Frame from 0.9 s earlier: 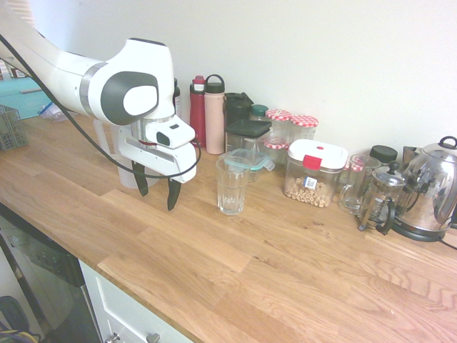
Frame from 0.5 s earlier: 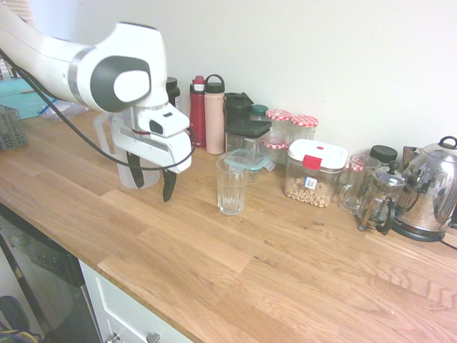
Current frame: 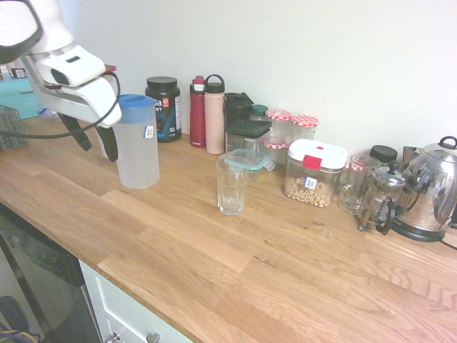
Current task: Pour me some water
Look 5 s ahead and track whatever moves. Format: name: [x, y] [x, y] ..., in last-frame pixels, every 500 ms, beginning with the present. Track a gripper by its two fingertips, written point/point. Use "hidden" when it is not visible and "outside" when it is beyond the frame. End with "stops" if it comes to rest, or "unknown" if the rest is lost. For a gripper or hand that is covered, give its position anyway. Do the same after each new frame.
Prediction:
translucent pitcher with blue lid: [134, 141] [134, 141] [134, 141] [134, 141] [134, 141] [133, 140] [120, 136] [144, 164] [198, 194] [247, 187] [283, 180]
gripper: [117, 157]/[91, 148] [90, 136]/[70, 126] [116, 130]/[95, 122] [119, 131]/[101, 125] [117, 129]/[107, 126] [116, 130]/[114, 129] [98, 118]/[96, 117] [126, 142]/[123, 142] [186, 178]/[181, 177] [265, 161]/[261, 161] [303, 146]/[300, 147]

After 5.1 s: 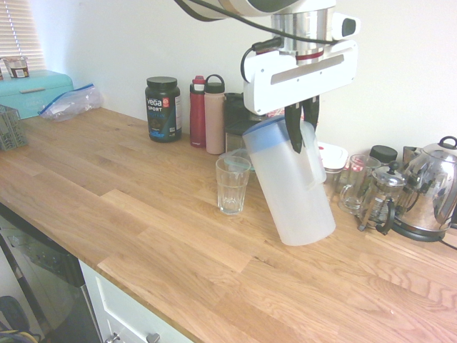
translucent pitcher with blue lid: [290, 180] [285, 183] [288, 184] [285, 177] [284, 154] [281, 160] [282, 188] [237, 180] [133, 134] [126, 133] [134, 132]
gripper: [304, 143]/[301, 144] [293, 143]/[291, 144] [288, 141]/[286, 143] [286, 139]/[283, 140] [303, 125]/[300, 126] [312, 140]/[307, 140] [286, 175]/[282, 174] [213, 166]/[210, 165] [104, 119]/[101, 118] [96, 120]/[94, 119] [116, 120]/[114, 119]

